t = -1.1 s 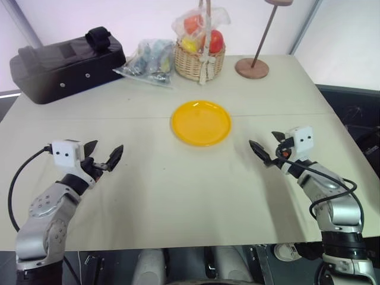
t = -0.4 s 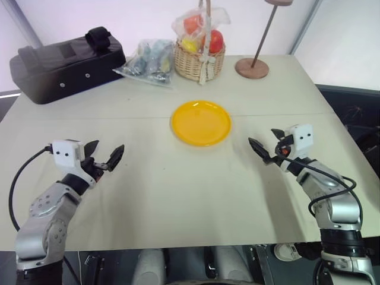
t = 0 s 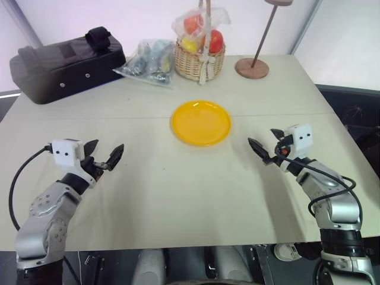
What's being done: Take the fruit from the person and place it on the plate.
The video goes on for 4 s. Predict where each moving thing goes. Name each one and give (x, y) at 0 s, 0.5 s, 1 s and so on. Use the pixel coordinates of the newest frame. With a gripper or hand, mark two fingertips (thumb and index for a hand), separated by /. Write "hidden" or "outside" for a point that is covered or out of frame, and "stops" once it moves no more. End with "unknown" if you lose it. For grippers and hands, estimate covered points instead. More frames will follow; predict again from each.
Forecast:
yellow pear: hidden (370, 112) (250, 66) (249, 68) (250, 70) (255, 74) (248, 82) (216, 106) (199, 107)
left gripper: (99, 140)/(123, 144) (99, 139)/(123, 143) (98, 138)/(123, 143) (112, 130)/(132, 144) (128, 124)/(141, 145) (133, 128)/(147, 147) (131, 132)/(145, 151) (127, 139)/(142, 156) (127, 142)/(142, 159)
right gripper: (248, 138)/(270, 129) (247, 138)/(269, 129) (246, 138)/(268, 129) (246, 134)/(267, 126) (246, 121)/(267, 115) (245, 85)/(266, 83) (239, 96)/(252, 94) (210, 118)/(221, 114) (205, 116)/(221, 109)
human hand: outside (378, 107)/(354, 119) (262, 65)/(234, 55) (261, 68)/(232, 58) (263, 70)/(233, 62) (269, 75)/(237, 70) (272, 77)/(245, 72) (317, 94)/(311, 92) outside

